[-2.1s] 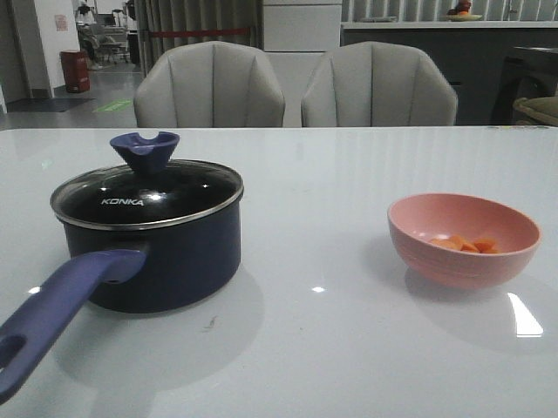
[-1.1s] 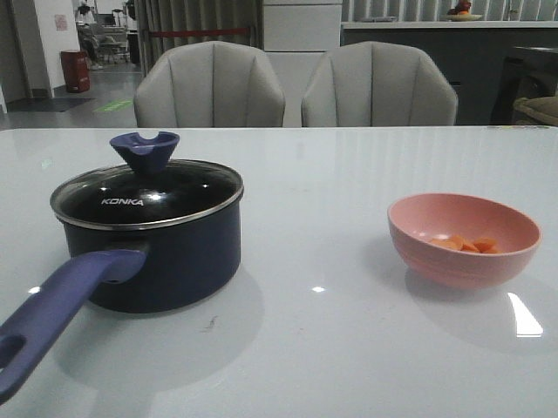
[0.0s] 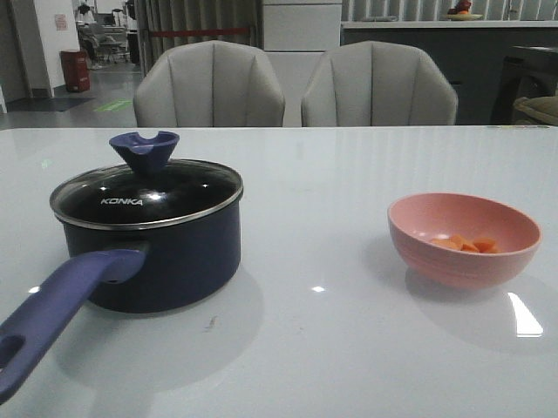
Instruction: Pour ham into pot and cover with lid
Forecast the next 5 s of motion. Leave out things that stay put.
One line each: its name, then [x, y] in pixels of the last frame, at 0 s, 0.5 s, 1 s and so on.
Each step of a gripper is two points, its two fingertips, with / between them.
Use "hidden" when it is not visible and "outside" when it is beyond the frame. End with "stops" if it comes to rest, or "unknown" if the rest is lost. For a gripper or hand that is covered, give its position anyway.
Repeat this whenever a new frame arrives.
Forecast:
glass lid with blue knob: [146, 187] [146, 187] [146, 187] [146, 187] [146, 187] [146, 187] [146, 187] [146, 187] [146, 187] [148, 184] [145, 163]
robot's left gripper: outside outside outside [76, 137]/[150, 130] [165, 180]/[230, 175] [173, 211]/[238, 207] [181, 219]/[245, 214] [180, 226]/[245, 220] [186, 229]/[238, 225] [187, 229]/[237, 225] [193, 210]/[242, 206]

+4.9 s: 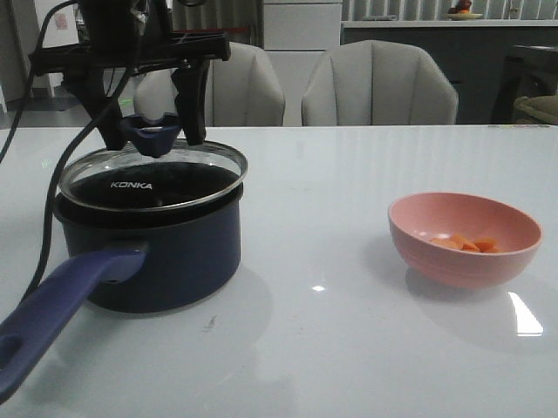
glass lid with blue knob: [153, 169] [111, 138] [36, 164] [7, 211] [13, 263] stops
robot's left gripper: [193, 211]/[242, 206] [163, 187]/[210, 183] [0, 185]/[57, 182] outside outside/[19, 328] outside/[36, 329] outside/[13, 221] outside outside outside outside

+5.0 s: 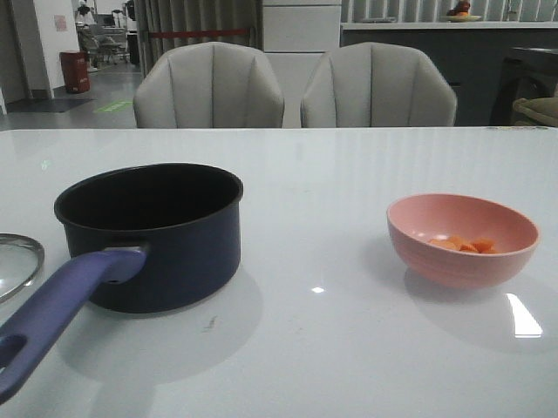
pink bowl: [465, 239] [465, 239] [465, 239] [465, 239] [465, 239] [459, 233] [442, 176] [269, 83] [176, 47] [150, 43] [134, 42]
orange ham slices: [465, 246] [465, 246] [465, 246] [465, 246] [465, 246] [461, 240] [446, 182] [276, 98] [178, 80] [158, 85] [151, 92]
robot's right gripper: outside outside outside [528, 126]/outside [492, 191]/[536, 199] [491, 201]/[510, 205] [464, 131]/[481, 134] [291, 4]/[308, 9] outside outside outside

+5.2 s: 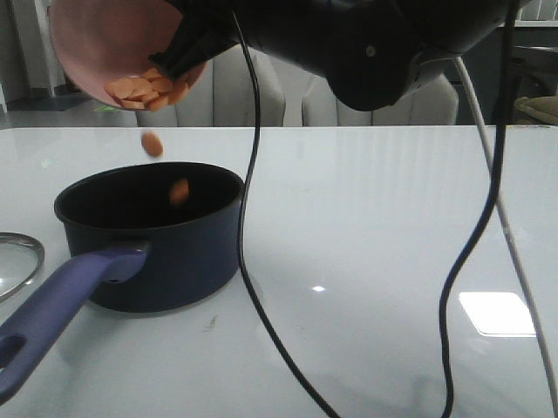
pink bowl: [128, 42] [135, 40] [164, 39] [280, 52] [421, 119] [452, 199] [450, 233] [452, 239] stops
orange ham slices: [148, 94] [170, 162] hidden hidden hidden hidden hidden hidden hidden hidden hidden
robot's right gripper: outside outside outside outside [478, 68]/[497, 71] [472, 170]/[490, 173] [461, 191]/[496, 196] [481, 52]/[522, 55] outside outside outside

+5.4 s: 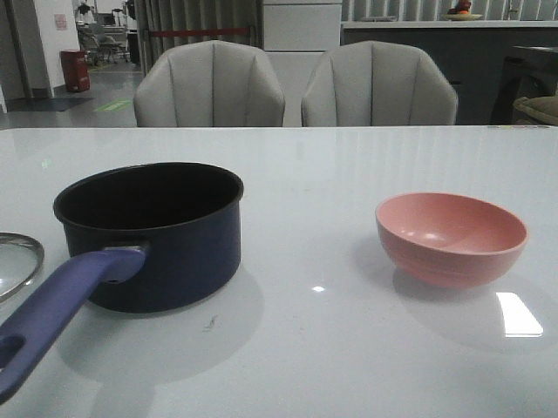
glass lid with blue knob: [13, 264] [13, 264] [13, 264] [13, 264] [13, 264] [13, 264] [13, 264] [13, 260] [14, 228] [24, 176] [75, 134]
robot's left gripper: outside outside outside/[23, 268] outside/[34, 283] outside/[35, 318] outside/[26, 317] outside/[26, 330] outside/[22, 328] outside/[28, 306] outside/[47, 217] [131, 162]/[175, 160]

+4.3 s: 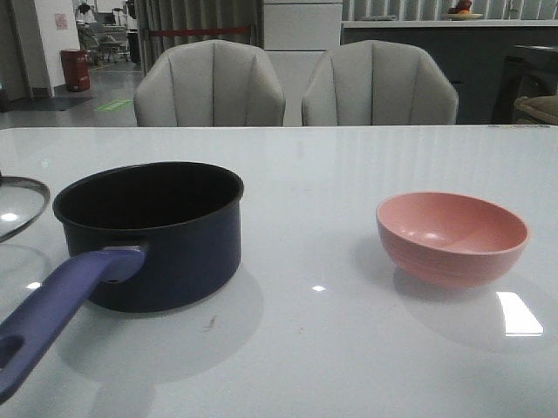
glass lid with blue knob: [14, 206] [44, 120] [132, 159] [141, 163] [145, 163] [141, 166] [140, 164] [143, 175] [146, 183] stops
robot's left gripper: outside/[33, 264] [83, 170]/[128, 164] [173, 203]/[216, 204] [184, 207]/[226, 207] [188, 208]/[230, 207] [189, 210]/[231, 211] [185, 206]/[227, 207] [188, 218]/[230, 221] [186, 219]/[235, 222] [190, 220]/[242, 222] [110, 109]/[169, 111]

